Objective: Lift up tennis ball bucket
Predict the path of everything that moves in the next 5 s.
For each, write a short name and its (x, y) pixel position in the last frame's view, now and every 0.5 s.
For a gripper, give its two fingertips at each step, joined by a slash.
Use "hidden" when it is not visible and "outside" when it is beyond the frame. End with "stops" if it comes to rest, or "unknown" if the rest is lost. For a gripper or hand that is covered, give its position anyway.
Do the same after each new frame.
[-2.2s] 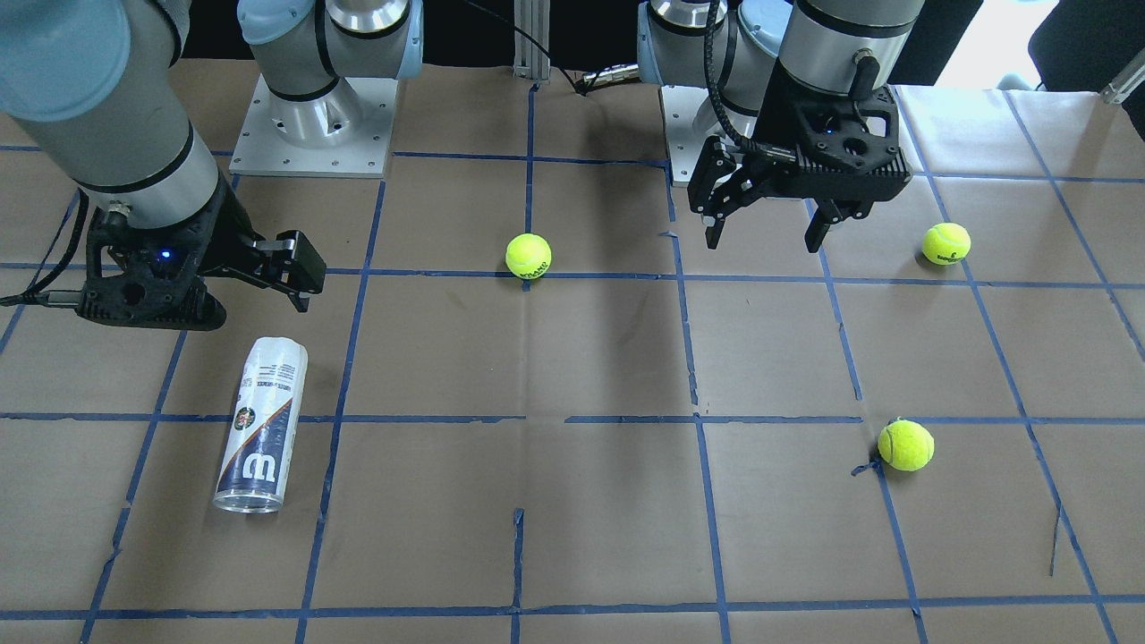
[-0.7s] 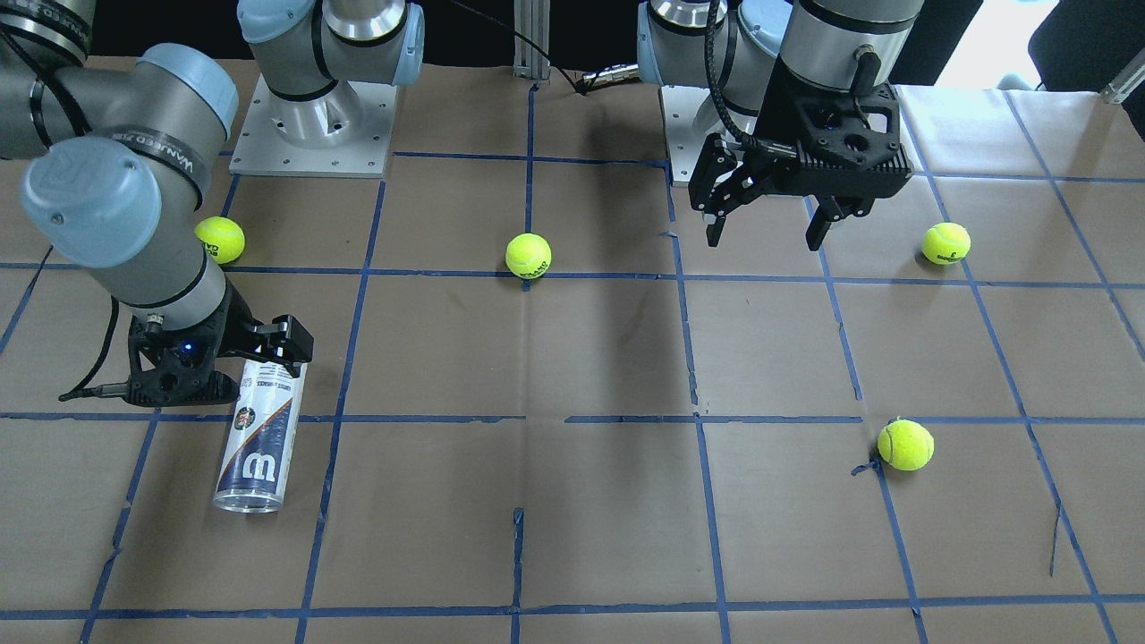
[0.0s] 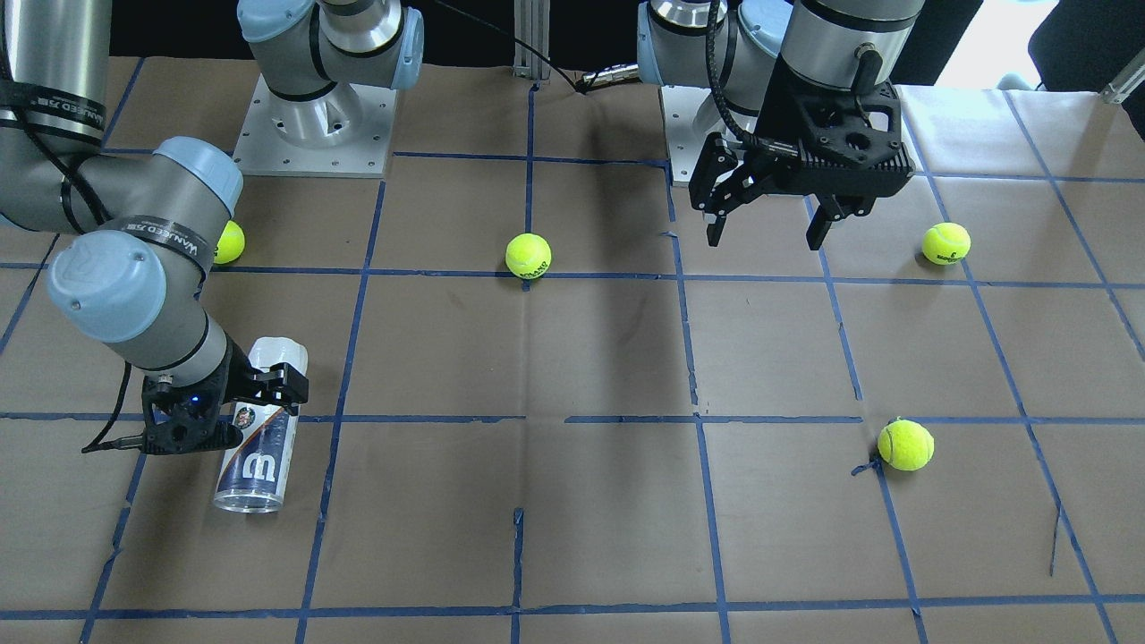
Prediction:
clear tennis ball can with white and blue label: (261, 426) (261, 426) (261, 427) (261, 431) (319, 450) (413, 473) (507, 482) (516, 494) (524, 505) stops
robot's left gripper: (806, 246)/(715, 242) (805, 246)/(714, 242) (806, 246)/(714, 242) (805, 246)/(714, 242) (805, 247)/(714, 243) (805, 246)/(714, 243) (806, 246)/(714, 242) (806, 245)/(715, 242) (808, 245)/(716, 241) (809, 249)/(719, 245) (841, 300)/(759, 297)
robot's right gripper: (295, 410)/(222, 416) (298, 421)/(228, 427) (301, 429)/(236, 434) (289, 434)/(246, 438) (323, 444)/(277, 459) (435, 448)/(403, 486) (523, 467)/(517, 511) (522, 475)/(525, 520) (527, 468)/(532, 525) (530, 464)/(536, 532) (514, 456)/(508, 530)

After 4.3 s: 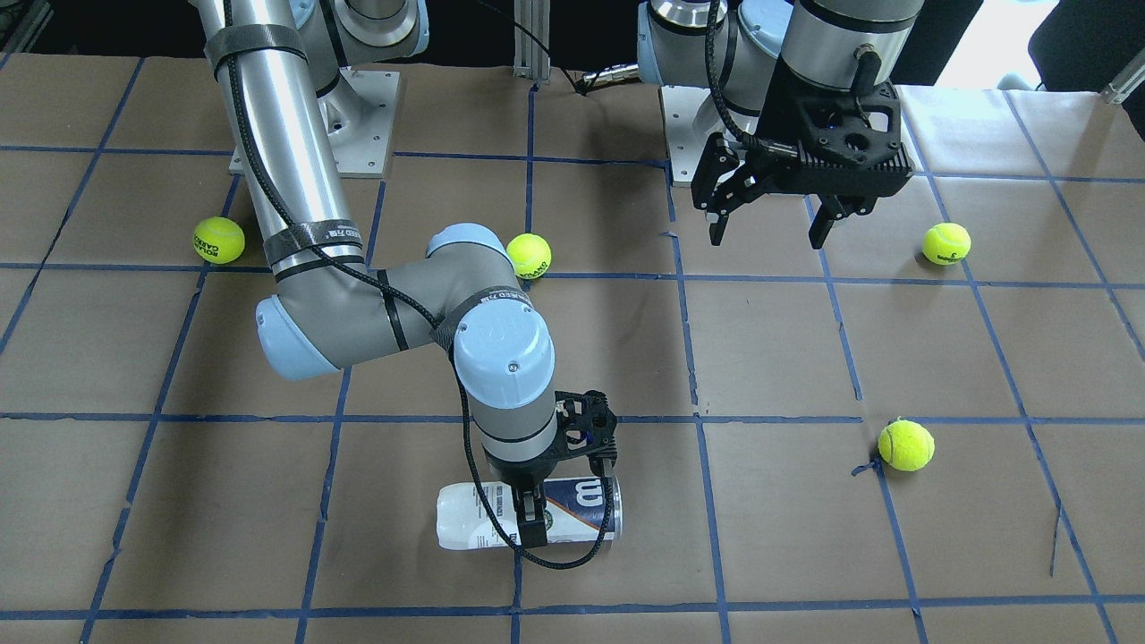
clear tennis ball can with white and blue label: (530, 513) (530, 510) (530, 506) (530, 506) (530, 506) (530, 506) (530, 506) (532, 505) (538, 503) (559, 495) (579, 486)
robot's left gripper: (808, 245)/(717, 242) (838, 277)/(752, 274) (825, 376)/(751, 375) (765, 474)/(702, 475) (696, 513)/(644, 511) (632, 502)/(586, 495) (612, 493)/(567, 486) (603, 495)/(567, 492) (577, 485)/(567, 484) (555, 443)/(552, 443) (578, 435)/(574, 435)
robot's right gripper: (530, 463)/(536, 531) (526, 461)/(529, 533) (460, 432)/(407, 507) (356, 321)/(263, 354) (335, 279)/(243, 284) (328, 273)/(236, 274) (326, 279)/(233, 279) (324, 282)/(231, 282) (320, 291)/(228, 291) (311, 293)/(214, 292) (339, 282)/(248, 281)

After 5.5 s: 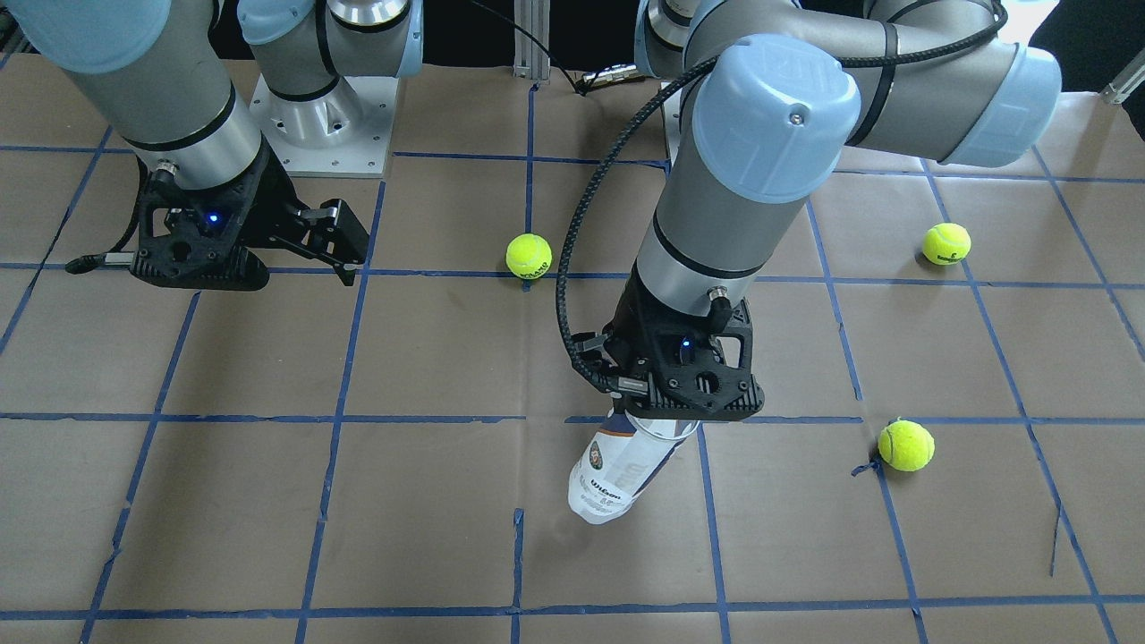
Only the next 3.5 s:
clear tennis ball can with white and blue label: (632, 458) (649, 461) stops
robot's left gripper: (622, 407)/(618, 407) (646, 405)/(642, 404) (640, 421)/(636, 420) (648, 422)/(624, 411) (677, 421)/(608, 389) (763, 327)/(682, 305) (804, 259)/(723, 252) (810, 249)/(723, 246)

